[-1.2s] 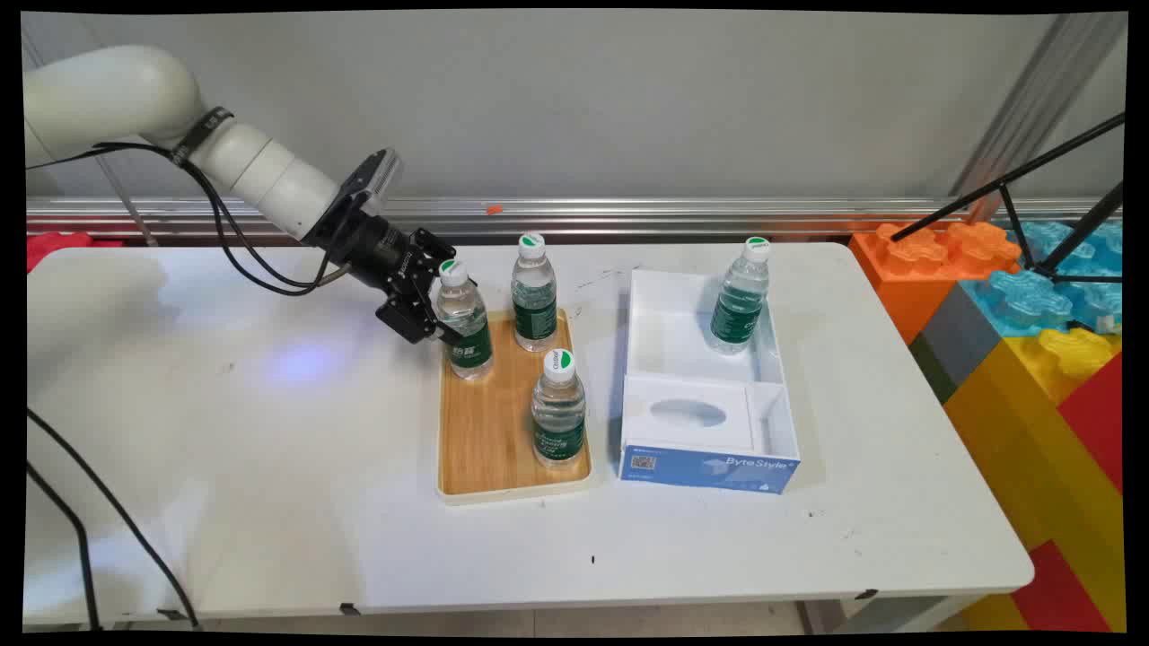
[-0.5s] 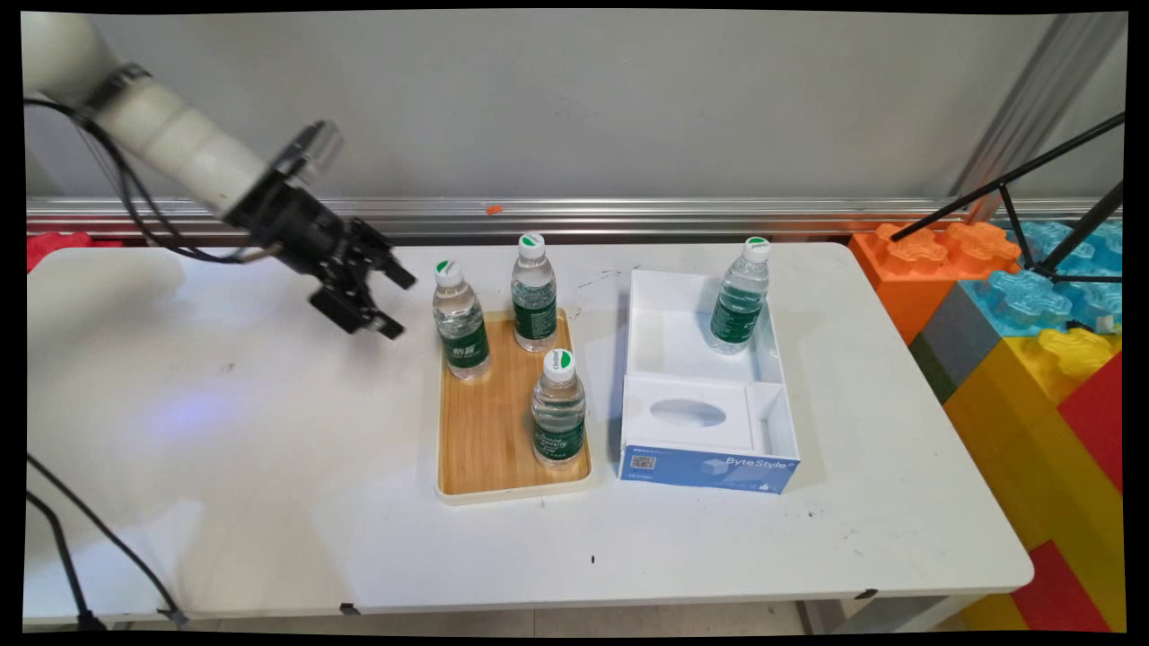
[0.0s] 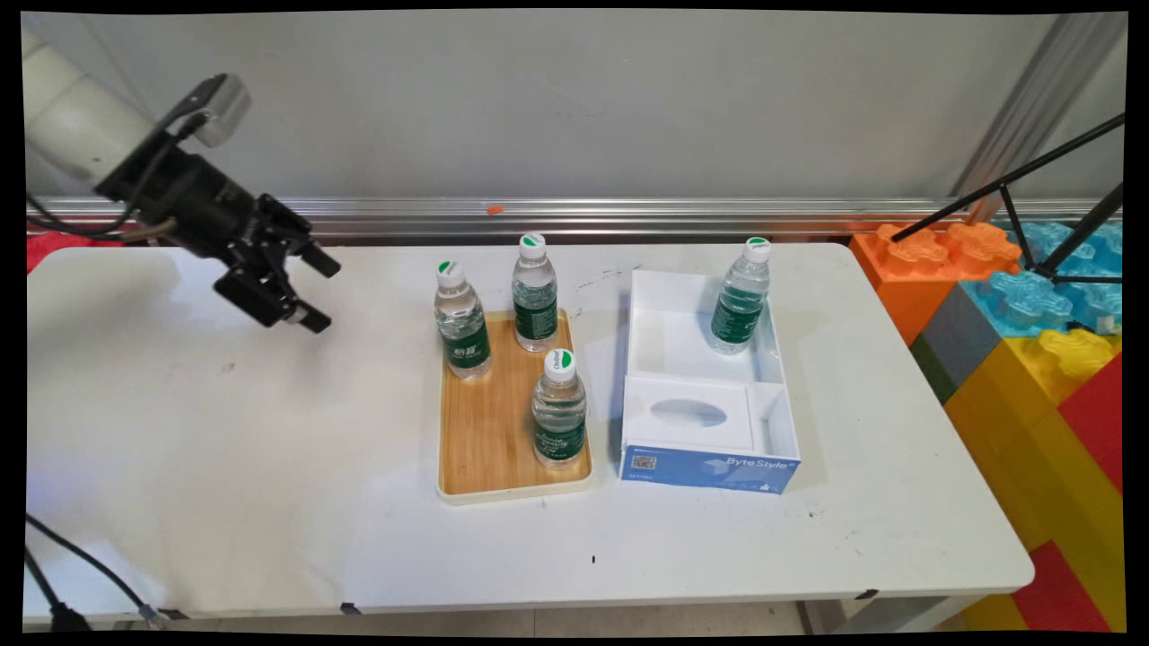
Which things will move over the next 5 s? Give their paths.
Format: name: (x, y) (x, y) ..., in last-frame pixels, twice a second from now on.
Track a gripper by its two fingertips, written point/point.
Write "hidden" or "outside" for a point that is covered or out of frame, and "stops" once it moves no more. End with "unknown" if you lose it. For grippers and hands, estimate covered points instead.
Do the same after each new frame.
water bottle with green label: (740, 298) (740, 298) (740, 298) (740, 298) (740, 298) (740, 298) (742, 296) (746, 293) (745, 292) (744, 291) (753, 268)
black robot gripper: (325, 327)/(336, 271) (358, 333)/(352, 274) (467, 285)/(434, 228) (596, 254)/(584, 227) (691, 283)/(686, 261) (742, 320)/(738, 287) (765, 325)/(757, 287) (778, 317)/(765, 278) (774, 308)/(763, 276) (766, 298)/(759, 276) (776, 275)/(767, 254)

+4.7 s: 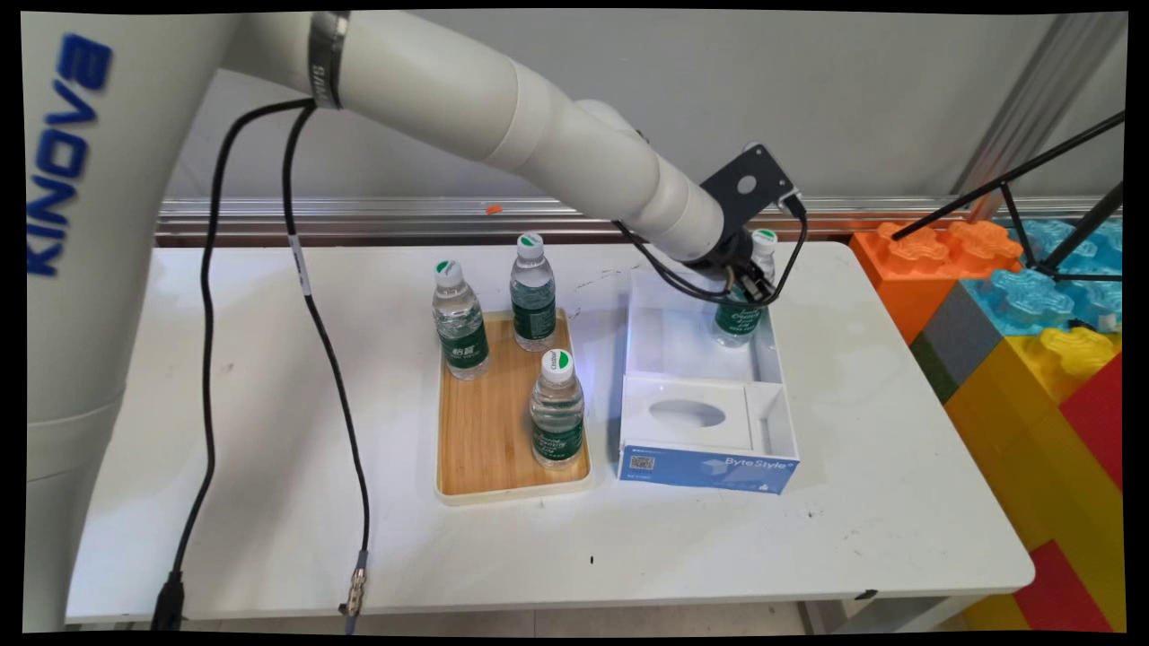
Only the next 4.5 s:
water bottle with green label: (745, 289) (754, 256) (732, 201) (594, 192) (474, 232) (448, 310) (457, 348) (462, 378) (465, 395) (467, 409)
black robot gripper: (767, 294)/(759, 275) (778, 263)/(769, 242) (758, 203)/(749, 181) (617, 196)/(608, 168) (493, 235)/(486, 197) (464, 310)/(460, 270) (469, 354)/(471, 313) (472, 388)/(479, 344) (473, 407)/(484, 359) (474, 422)/(488, 371)

